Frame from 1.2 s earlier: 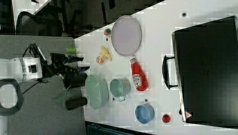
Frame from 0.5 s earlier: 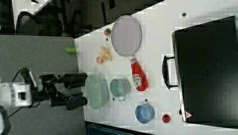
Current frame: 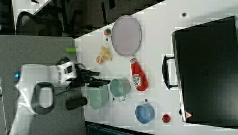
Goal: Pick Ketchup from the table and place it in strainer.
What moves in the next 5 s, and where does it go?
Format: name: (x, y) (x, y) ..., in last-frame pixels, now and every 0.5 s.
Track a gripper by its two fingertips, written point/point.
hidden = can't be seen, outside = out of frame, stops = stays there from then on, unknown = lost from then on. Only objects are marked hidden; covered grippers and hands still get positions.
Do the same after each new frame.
red ketchup bottle: (139, 75) (139, 75) (139, 75) (138, 75) (138, 75) (137, 74) (130, 78) (115, 82) (101, 85) (86, 89) (84, 92)
black robot gripper: (99, 73)/(110, 82) (112, 74)/(119, 78) (122, 76)/(128, 77) (131, 77)/(136, 78) (138, 78)/(143, 79) (138, 79)/(143, 80) (131, 84)/(136, 85) (117, 87)/(121, 88) (102, 90)/(106, 91) (88, 93)/(92, 94) (85, 97)/(89, 98)

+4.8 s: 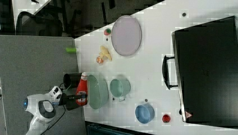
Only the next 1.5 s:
red ketchup bottle: (82, 91) (87, 92) (93, 92) (97, 92)
black robot gripper: (84, 95)/(87, 96) (85, 95)/(90, 96) (84, 92)/(90, 93) (83, 89)/(90, 90)

